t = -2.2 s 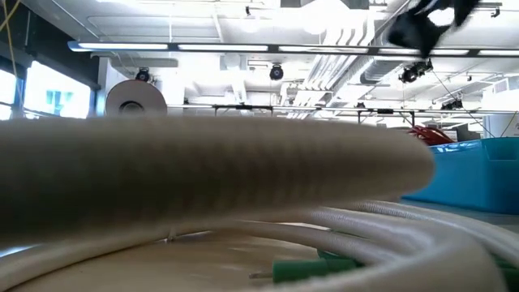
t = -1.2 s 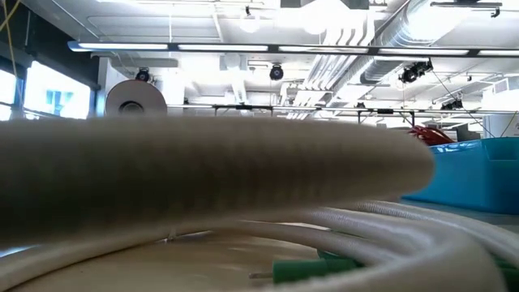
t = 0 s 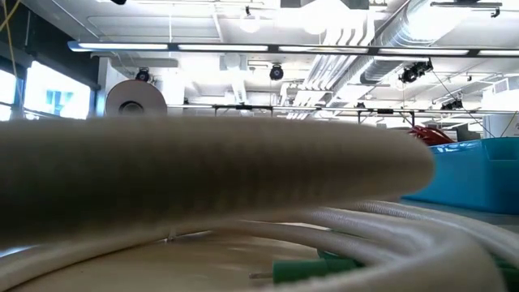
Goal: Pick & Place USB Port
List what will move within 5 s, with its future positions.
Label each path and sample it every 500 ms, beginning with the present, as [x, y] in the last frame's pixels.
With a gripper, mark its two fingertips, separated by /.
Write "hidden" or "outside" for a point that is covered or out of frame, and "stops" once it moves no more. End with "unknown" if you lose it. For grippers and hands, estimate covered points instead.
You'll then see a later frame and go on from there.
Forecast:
purple cable bundle: hidden hidden hidden hidden hidden [399, 28] [436, 89] [458, 126] hidden hidden hidden
blue plastic bin: [469, 175] [469, 175] [469, 175] [469, 175] [469, 175] [469, 175] [469, 175] [467, 175] [460, 175] [452, 175] [450, 175]
red cable bundle: [434, 140] [434, 140] [434, 140] [434, 140] [434, 140] [434, 140] [434, 140] [431, 141] [423, 139] [417, 133] hidden
robot's right gripper: outside outside outside outside outside [403, 43]/[403, 43] [486, 100]/[486, 100] [502, 161]/[503, 161] [475, 155]/[476, 155] [470, 106]/[470, 107] [466, 102]/[466, 102]

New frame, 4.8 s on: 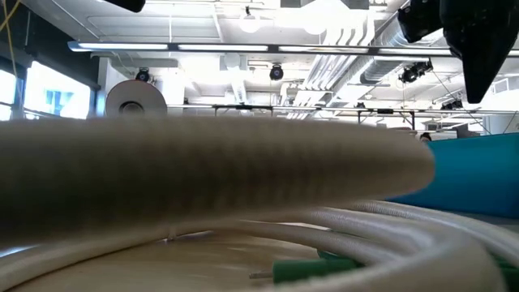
coiled white cable: [223, 203] [223, 203] [223, 203] [212, 212] [201, 221] [188, 221] [216, 163] [285, 77] [312, 54] [304, 50] [296, 46]
robot's left gripper: outside outside [204, 51]/[150, 11] [201, 166]/[137, 155] [224, 207]/[187, 229] [210, 247]/[204, 252] [241, 141]/[238, 144] [306, 83]/[306, 84] [318, 66]/[318, 66] [324, 53]/[323, 52] [318, 61]/[317, 60]
robot's right gripper: [475, 102]/[475, 103] [453, 98]/[453, 98] [463, 88]/[463, 88] [473, 80]/[473, 80] [495, 121]/[494, 120] [497, 119]/[496, 118] [479, 81]/[477, 81] [428, 26]/[428, 26] [424, 17]/[424, 17] [397, 11]/[397, 10] [347, 22]/[346, 11]

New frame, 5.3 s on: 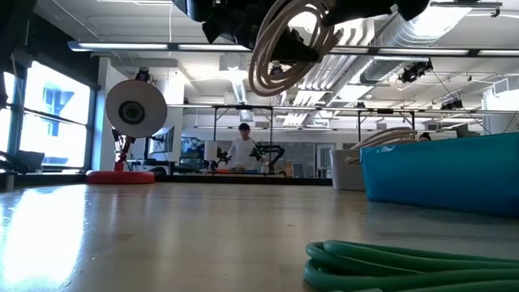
coiled white cable: [292, 43] [289, 43] [296, 37] [329, 58] [350, 82] [371, 106] [373, 118] [371, 137] [371, 146] [371, 146] [372, 142]
robot's left gripper: [316, 60]/[315, 59] [315, 60]/[313, 59] [312, 74]/[303, 70] [289, 52]/[284, 52] [264, 72]/[257, 74] [262, 75]/[253, 77] [259, 76]/[249, 76] [261, 73]/[249, 73] [259, 74]/[249, 76] stops
robot's right gripper: [324, 24]/[322, 11] [306, 26]/[305, 22] [316, 10]/[316, 9] [347, 35]/[347, 33] [375, 69]/[376, 68] [381, 94]/[382, 94] [387, 106]/[388, 106] [384, 133]/[385, 134] [386, 152]/[388, 152] [382, 154]/[388, 154] [378, 150]/[388, 150]

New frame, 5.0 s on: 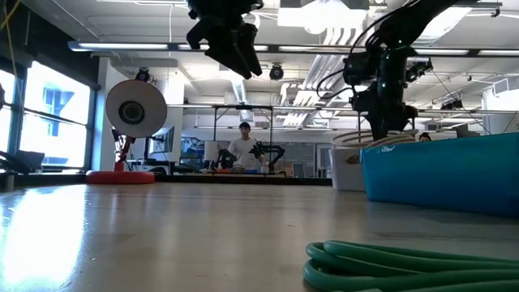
robot's left gripper: [258, 76]/[247, 79] [258, 75]/[248, 79] [255, 78]/[246, 81] [248, 91]/[237, 95] [247, 92]/[236, 95] [246, 92]/[235, 94] [246, 92]/[236, 95] [246, 92]/[234, 95] [228, 101]/[215, 101] [235, 97]/[221, 94] [222, 93]/[202, 87]
robot's right gripper: [378, 150]/[388, 150] [375, 125]/[385, 125] [349, 122]/[359, 123] [350, 130]/[359, 130] [354, 135]/[364, 133] [361, 146]/[370, 142] [369, 96]/[377, 99] [404, 15]/[388, 41] [421, 13]/[381, 51] outside/[424, 41] outside

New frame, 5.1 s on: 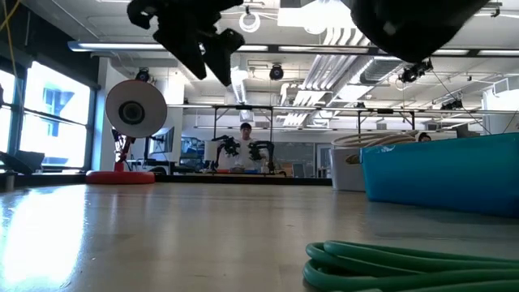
green cable bundle: [418, 272] [418, 272] [418, 272] [418, 272] [415, 272] [404, 272] [397, 261] [394, 183] [390, 104] [398, 72] [425, 110]
robot's left gripper: [225, 86]/[202, 79] [221, 56]/[197, 52] [221, 52]/[198, 48] [222, 52]/[199, 48] [222, 52]/[199, 48] [222, 51]/[199, 47] [218, 39]/[189, 33] [204, 26]/[167, 17] outside [205, 1]/outside [200, 4]/[171, 4]
robot's right gripper: outside outside outside outside outside outside outside outside [455, 117]/[455, 117] [373, 68]/[373, 68] [437, 129]/[437, 129]

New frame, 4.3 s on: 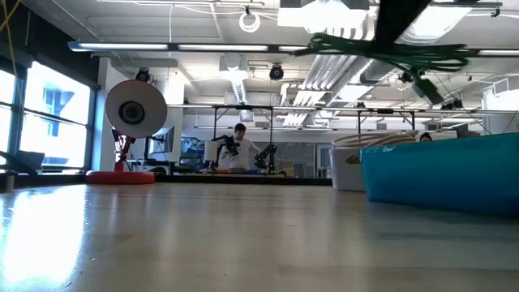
green cable bundle: [388, 57] [414, 95] [441, 133] hidden hidden hidden hidden hidden hidden hidden hidden
robot's left gripper: outside [198, 2]/[168, 1] [203, 6]/[177, 9] [201, 10]/[175, 13] [204, 20]/[180, 27] [190, 31]/[169, 40] [190, 8]/[176, 19] outside outside outside outside
robot's right gripper: [381, 54]/[381, 54] [413, 117]/[413, 117] [461, 138]/[461, 138] [436, 140]/[442, 132] [414, 141]/[423, 127] [429, 141]/[429, 126] [340, 67]/[339, 60] [269, 43]/[265, 39] [266, 60]/[265, 60] [279, 18]/[279, 18] outside

